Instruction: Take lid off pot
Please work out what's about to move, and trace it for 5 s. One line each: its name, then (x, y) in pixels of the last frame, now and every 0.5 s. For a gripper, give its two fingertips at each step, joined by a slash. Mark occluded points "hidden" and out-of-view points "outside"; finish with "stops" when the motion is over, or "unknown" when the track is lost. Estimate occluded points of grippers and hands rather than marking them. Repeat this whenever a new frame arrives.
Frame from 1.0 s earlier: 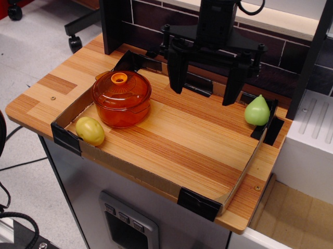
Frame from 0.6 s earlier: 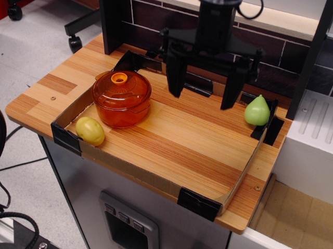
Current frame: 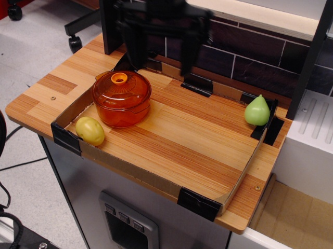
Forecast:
orange transparent lid: (122, 89) (122, 89) (122, 89) (122, 89) (122, 89) (123, 89) (116, 70) (124, 58) (151, 81) (171, 119) (187, 146)
black robot gripper: (137, 67)/(185, 75) (113, 55)/(156, 60) (101, 61)/(139, 68) (103, 70)/(140, 78) (104, 79)/(135, 86) (107, 85)/(127, 89) (101, 67)/(119, 71) (108, 54)/(129, 57) (136, 75)/(158, 80) (157, 114)/(179, 120) (172, 143)/(197, 151)

